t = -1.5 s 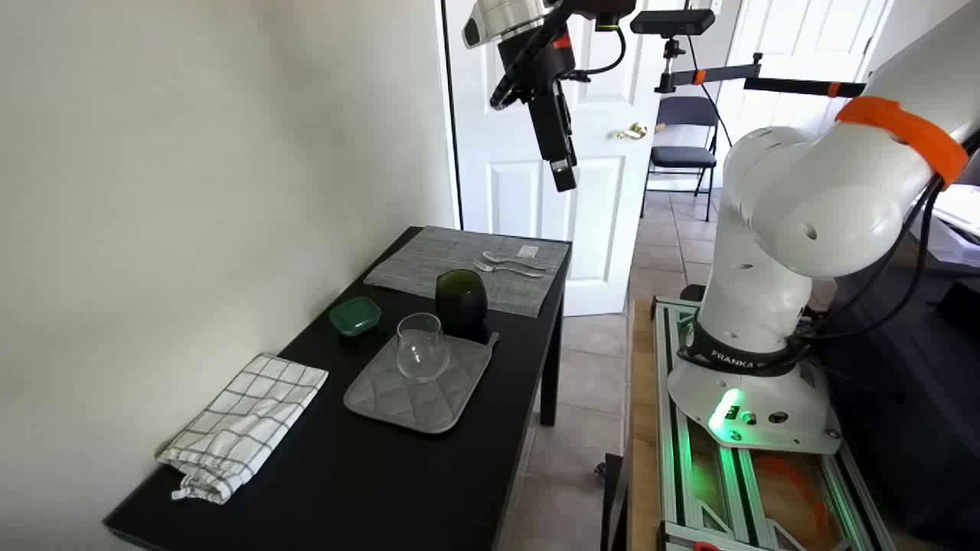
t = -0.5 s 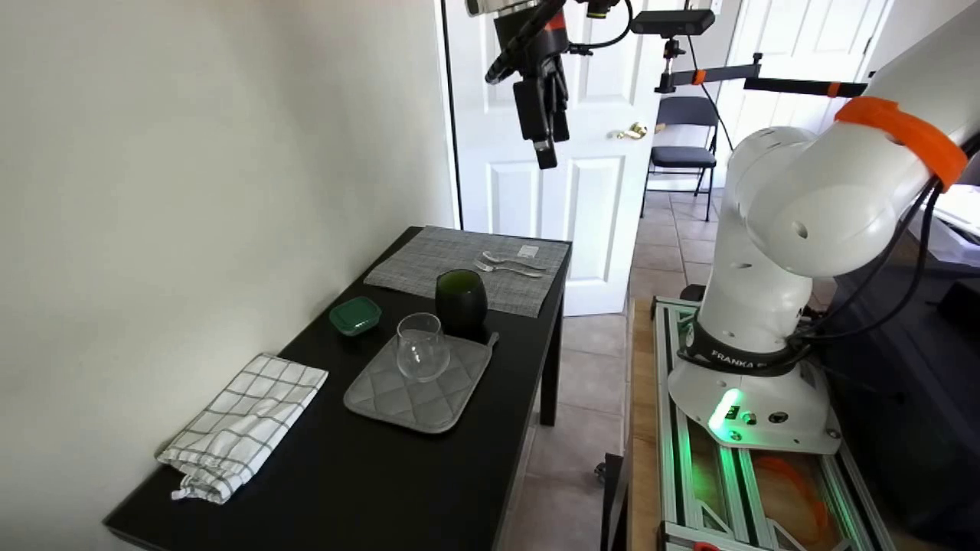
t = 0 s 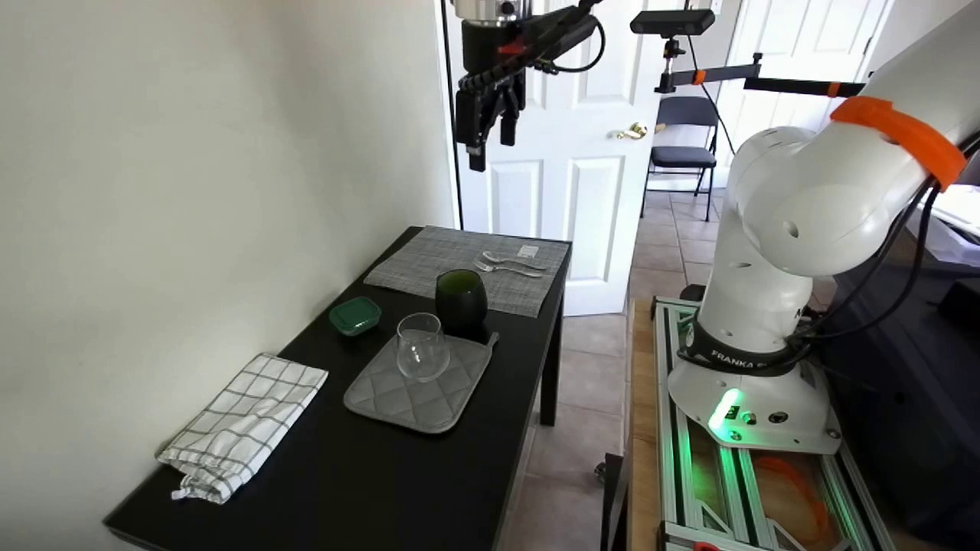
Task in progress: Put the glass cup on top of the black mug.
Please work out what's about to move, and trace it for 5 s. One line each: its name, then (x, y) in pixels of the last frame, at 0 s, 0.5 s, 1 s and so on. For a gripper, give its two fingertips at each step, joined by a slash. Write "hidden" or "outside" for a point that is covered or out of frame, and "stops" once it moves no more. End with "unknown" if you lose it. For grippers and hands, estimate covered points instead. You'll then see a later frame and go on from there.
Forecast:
gripper: (506, 145)/(480, 169) (487, 185)/(458, 207) (483, 203)/(451, 224) (462, 250)/(430, 272) (455, 288)/(424, 312) (456, 301)/(426, 326) (458, 305)/(428, 330) (452, 309)/(425, 332) (442, 322)/(433, 330) (440, 327)/(439, 328) (429, 315)/(428, 316)

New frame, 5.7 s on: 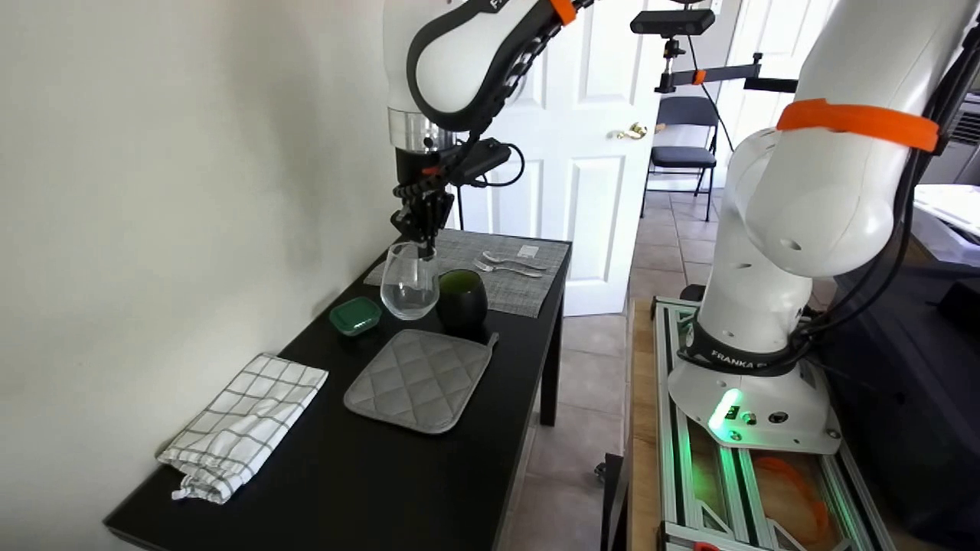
clear glass cup: (409, 282) (442, 254) (461, 246) (465, 247) (459, 253) (454, 258) (453, 262) (454, 262) stops
gripper: (428, 257)/(426, 258) (457, 228)/(456, 229) (476, 220)/(475, 221) (475, 222)/(474, 223) (469, 228)/(468, 229) (464, 234)/(463, 235) (463, 239)/(462, 240) (464, 239)/(463, 241) (467, 241)/(466, 242) stops

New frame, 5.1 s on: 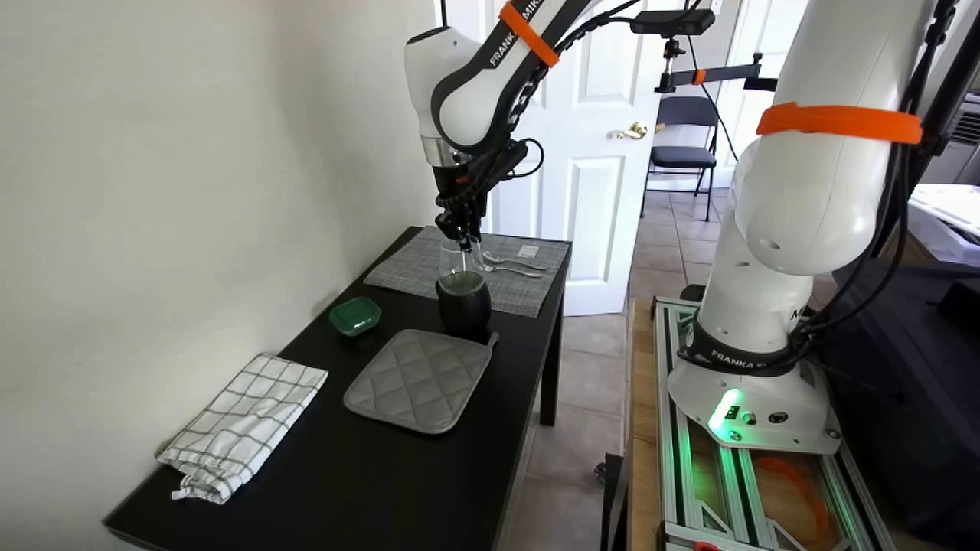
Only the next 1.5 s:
gripper: (476, 241)/(467, 250) (477, 225)/(456, 248) (457, 193)/(432, 217) (440, 150)/(409, 174)

